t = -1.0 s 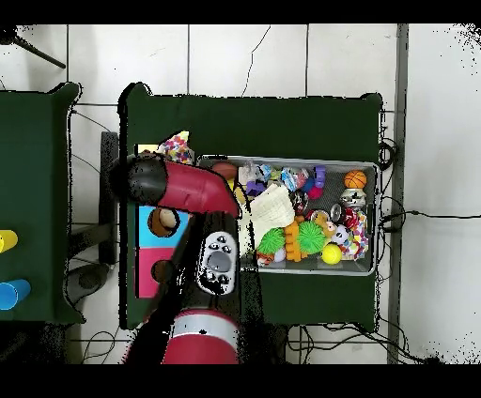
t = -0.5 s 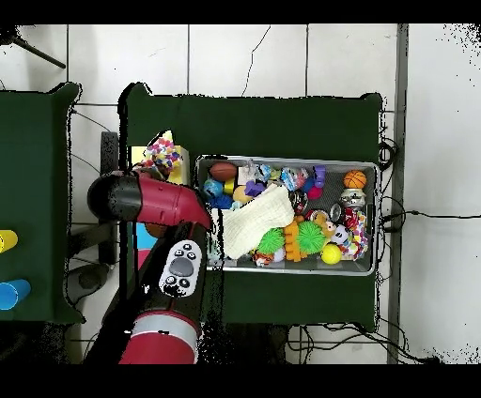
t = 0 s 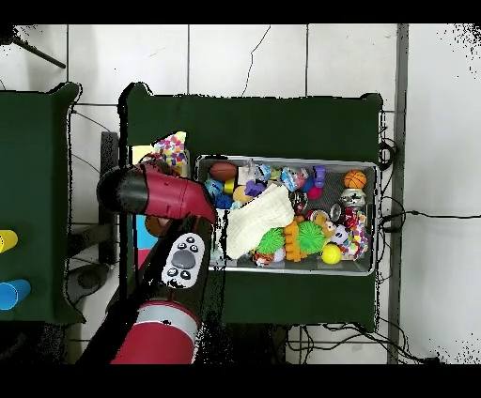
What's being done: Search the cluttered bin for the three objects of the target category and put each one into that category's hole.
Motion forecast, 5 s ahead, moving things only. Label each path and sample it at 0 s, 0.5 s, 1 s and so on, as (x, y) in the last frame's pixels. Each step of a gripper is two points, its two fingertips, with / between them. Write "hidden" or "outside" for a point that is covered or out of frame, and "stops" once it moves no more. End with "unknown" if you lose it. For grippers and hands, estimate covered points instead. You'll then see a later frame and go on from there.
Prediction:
gripper: (175, 157)/(175, 157) (176, 154)/(176, 154) (176, 155)/(176, 155) (178, 155)/(178, 155) (180, 162)/(180, 162) (176, 170)/(176, 170) (171, 173)/(171, 173) (171, 173)/(171, 173) (169, 174)/(169, 174) (167, 173)/(167, 173) (158, 177)/(158, 177)

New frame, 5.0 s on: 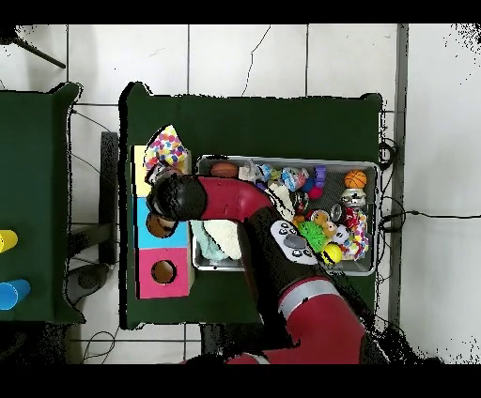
gripper: (166, 174)/(166, 174) (156, 177)/(156, 177) (155, 178)/(155, 178) (153, 180)/(153, 180) (139, 198)/(139, 198) (150, 197)/(150, 197) (160, 180)/(160, 180) (167, 170)/(167, 170) (167, 146)/(167, 146) (168, 146)/(168, 146) (171, 153)/(171, 153)

